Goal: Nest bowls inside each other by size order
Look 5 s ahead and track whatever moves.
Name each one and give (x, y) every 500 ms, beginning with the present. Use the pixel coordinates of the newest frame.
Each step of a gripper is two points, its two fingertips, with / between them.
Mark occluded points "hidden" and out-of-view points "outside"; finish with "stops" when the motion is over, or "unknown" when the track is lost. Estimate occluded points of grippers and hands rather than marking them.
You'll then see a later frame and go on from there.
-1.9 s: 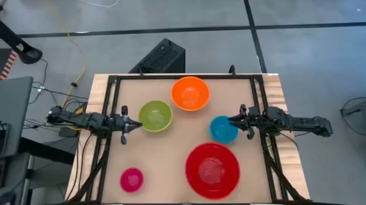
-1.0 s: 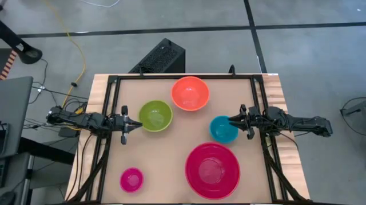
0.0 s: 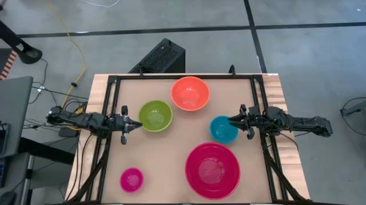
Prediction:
orange bowl: (190, 93) (190, 93) (190, 93) (190, 93) (190, 93) (190, 93) (190, 93) (190, 91) (192, 98) (202, 143) (208, 170)
robot's left gripper: (142, 125)/(142, 125) (142, 125)/(142, 125) (140, 112)/(140, 112) (139, 111)/(139, 111) (131, 97)/(131, 97) (130, 95)/(132, 96) (128, 94)/(133, 96) (127, 94)/(132, 95) (126, 94)/(131, 95) (123, 92)/(128, 92) (123, 91)/(128, 92)
robot's right gripper: (228, 123)/(228, 120) (228, 123)/(228, 120) (228, 123)/(228, 119) (229, 111)/(228, 109) (211, 96)/(213, 95) (205, 86)/(212, 85) (202, 93)/(209, 91) (203, 90)/(204, 90) (204, 90)/(204, 90) (211, 144)/(211, 144) (225, 162)/(225, 162)

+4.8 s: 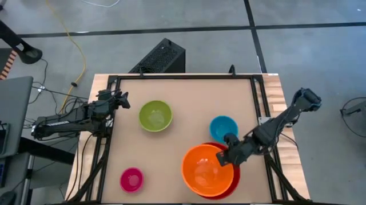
green bowl: (156, 116) (156, 116) (156, 116) (156, 116) (156, 116) (156, 116) (156, 116) (156, 116) (156, 119) (173, 110) (195, 116)
robot's left gripper: (123, 91)/(128, 92) (124, 92)/(129, 93) (125, 93)/(130, 94) (125, 93)/(130, 94) (125, 93)/(130, 94) (128, 96)/(132, 96) (129, 97)/(133, 97) (130, 98)/(135, 99) (132, 100)/(137, 101) stops
robot's right gripper: (221, 161)/(222, 160) (226, 160)/(227, 160) (227, 160)/(229, 159) (228, 166)/(233, 163) (229, 166)/(236, 163) (209, 143)/(214, 140) (172, 108)/(176, 105) (166, 106)/(171, 103) (166, 110)/(168, 109) (176, 100)/(177, 100) (204, 97)/(204, 96)

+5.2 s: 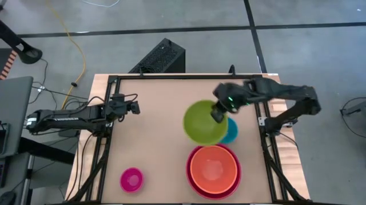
green bowl: (205, 123) (214, 161) (210, 170) (214, 170) stops
robot's left gripper: (133, 101)/(138, 101) (136, 99)/(141, 100) (140, 100)/(146, 101) (141, 100)/(146, 102) (141, 101)/(147, 102) (141, 101)/(147, 102) (141, 101)/(147, 102) (141, 101)/(147, 102) (141, 101)/(147, 102) (142, 102)/(148, 104) (143, 103)/(148, 104)
robot's right gripper: (211, 108)/(211, 108) (220, 147)/(220, 146) (219, 160)/(220, 160) (225, 161)/(225, 161) (226, 160)/(226, 160) (225, 161)/(225, 161) (224, 162)/(226, 161) (223, 157)/(228, 155) (225, 130)/(231, 127) (226, 117)/(230, 114) (227, 114)/(230, 110)

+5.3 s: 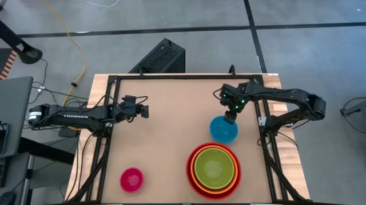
blue bowl: (224, 129) (224, 129) (224, 129) (217, 118) (201, 113) (205, 152) (210, 172) (213, 166) stops
robot's right gripper: (226, 118)/(229, 112) (227, 122)/(230, 116) (226, 121)/(227, 119) (222, 110)/(222, 110) (208, 107)/(208, 107) (207, 157)/(207, 157) (225, 169)/(225, 169) (224, 161)/(224, 161) stops

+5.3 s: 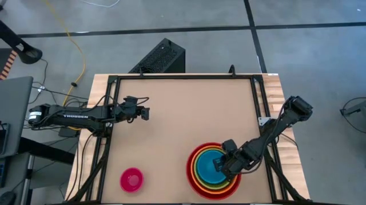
small pink bowl: (132, 180) (132, 180) (132, 180) (132, 180) (132, 180) (131, 180) (131, 181) (132, 181) (135, 179) (159, 170) (183, 160)
robot's left gripper: (145, 107)/(150, 108) (145, 107)/(150, 108) (149, 115)/(153, 118) (145, 120)/(149, 122) (141, 118)/(146, 120) stops
robot's right gripper: (222, 163)/(226, 161) (222, 157)/(226, 155) (185, 139)/(188, 137) (152, 146)/(155, 143) (142, 163)/(143, 159) (139, 167)/(141, 164) (137, 172)/(139, 169) (138, 174)/(139, 172) (138, 171)/(138, 171) (142, 151)/(142, 151) (176, 139)/(176, 139)

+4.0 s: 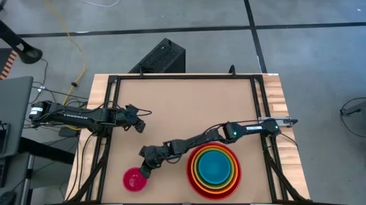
small pink bowl: (135, 179) (159, 170) (183, 160) (206, 156) (215, 168) stops
robot's left gripper: (139, 118)/(144, 121) (139, 118)/(144, 121) (139, 117)/(144, 120) (139, 116)/(144, 119) (139, 115)/(144, 118) (148, 118)/(152, 121) (152, 121)/(150, 126) (147, 120)/(146, 127) stops
robot's right gripper: (138, 171)/(138, 171) (142, 151)/(142, 151) (176, 139)/(176, 139) (212, 141)/(212, 141) (225, 156)/(225, 156) (217, 161)/(217, 161) (218, 160)/(218, 160) (219, 159)/(219, 159) (219, 161)/(219, 161) (218, 163)/(219, 162) (219, 163)/(222, 161)

